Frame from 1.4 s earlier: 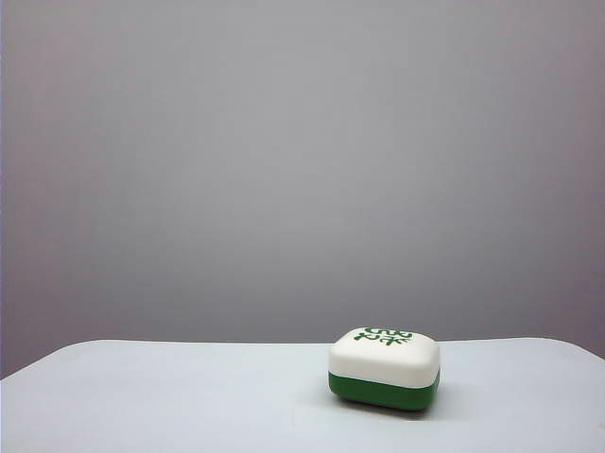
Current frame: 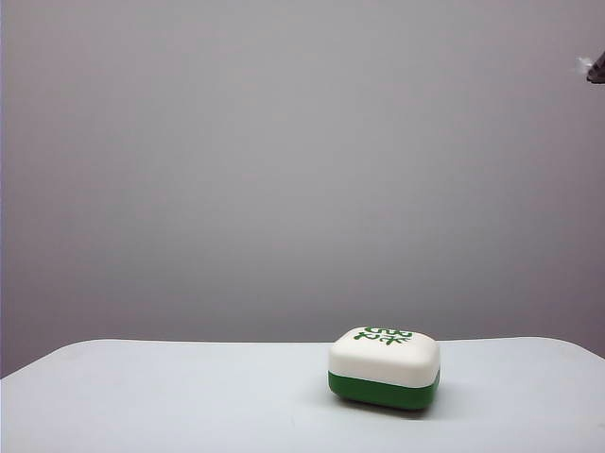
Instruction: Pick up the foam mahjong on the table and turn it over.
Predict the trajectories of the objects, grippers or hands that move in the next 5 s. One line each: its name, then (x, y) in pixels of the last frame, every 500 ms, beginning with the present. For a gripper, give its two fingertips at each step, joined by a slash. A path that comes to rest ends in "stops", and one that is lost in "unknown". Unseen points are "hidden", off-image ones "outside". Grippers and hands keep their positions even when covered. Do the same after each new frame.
green and white foam mahjong tile: (384, 368) (384, 368) (384, 368) (384, 368) (384, 368) (384, 368) (374, 366) (357, 364) (396, 313) (484, 328) (450, 353)
robot's left gripper: outside outside outside (56, 130)/(58, 130) (90, 155)/(92, 154) (91, 152)/(131, 133) (99, 149)/(135, 128) (99, 154)/(135, 134) (98, 156)/(134, 136) (108, 154)/(142, 131) (122, 152)/(155, 128)
robot's right gripper: (588, 72)/(589, 73) (543, 55)/(544, 56) (495, 118)/(496, 119) (481, 208)/(482, 209) (439, 271)/(452, 281) (410, 311)/(440, 333) (391, 336)/(428, 363) (387, 347)/(390, 349) (405, 272)/(407, 273) (496, 282)/(498, 282) (443, 296)/(445, 296)

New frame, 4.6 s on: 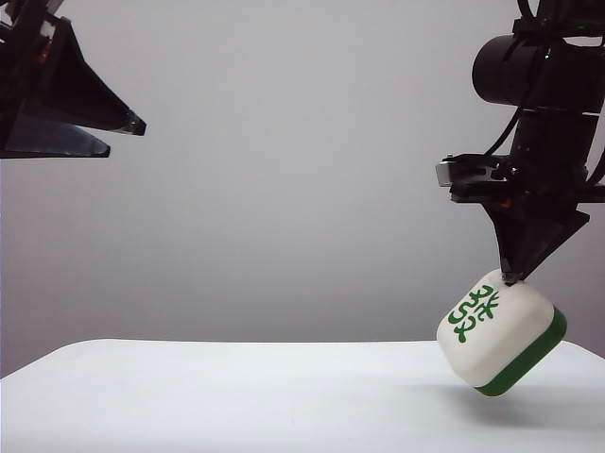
green and white foam mahjong tile: (501, 332) (439, 358) (385, 363) (320, 401) (323, 405) stops
robot's left gripper: (113, 153)/(147, 130) (124, 151)/(157, 127) (125, 154)/(158, 127) (124, 159)/(157, 131) (126, 132)/(134, 125) (84, 57)/(91, 52) (51, 54)/(52, 54) outside outside outside outside
robot's right gripper: (500, 283)/(502, 283) (434, 311)/(436, 310) (331, 330)/(352, 329) (262, 295)/(282, 305) (325, 201)/(327, 202) (458, 67)/(459, 68) (590, 42)/(592, 43) outside outside outside outside

